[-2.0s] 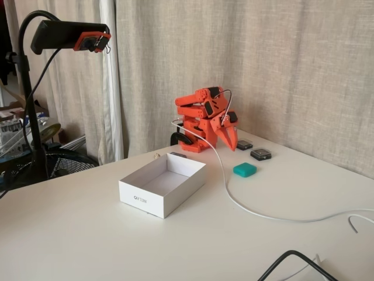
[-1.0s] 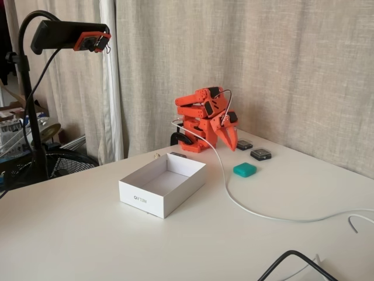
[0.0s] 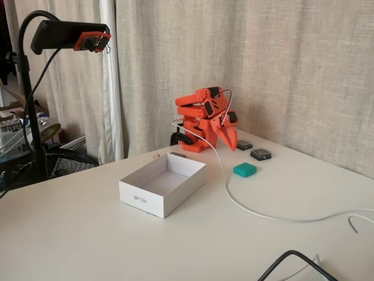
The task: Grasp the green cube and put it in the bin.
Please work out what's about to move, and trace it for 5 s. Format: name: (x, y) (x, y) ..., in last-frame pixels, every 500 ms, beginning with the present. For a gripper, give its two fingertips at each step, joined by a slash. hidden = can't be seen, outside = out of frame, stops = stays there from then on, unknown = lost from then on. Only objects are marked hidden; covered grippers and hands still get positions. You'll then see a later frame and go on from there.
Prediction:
gripper: (234, 151)/(234, 151) (234, 151)/(234, 151) (232, 150)/(232, 150) (232, 129)/(232, 129) (246, 142)/(255, 143) (240, 150)/(257, 160) (234, 159)/(249, 172) (234, 165)/(250, 178) (236, 167)/(254, 178) (233, 165)/(248, 175) (232, 167)/(244, 176)

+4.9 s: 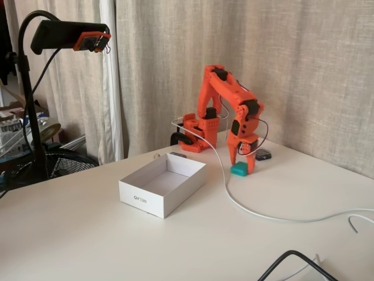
green cube: (241, 169) (241, 169) (241, 169) (244, 172) (243, 159) (183, 160) (171, 175) (183, 180) stops
gripper: (232, 166)/(245, 175) (232, 168)/(243, 175) (234, 168)/(244, 176) (239, 172)/(250, 178) (239, 162)/(250, 166) (182, 164)/(184, 168) (168, 176)/(167, 180) (195, 168)/(206, 168) (264, 137)/(287, 123) (257, 136)/(274, 119) (247, 147)/(247, 147)

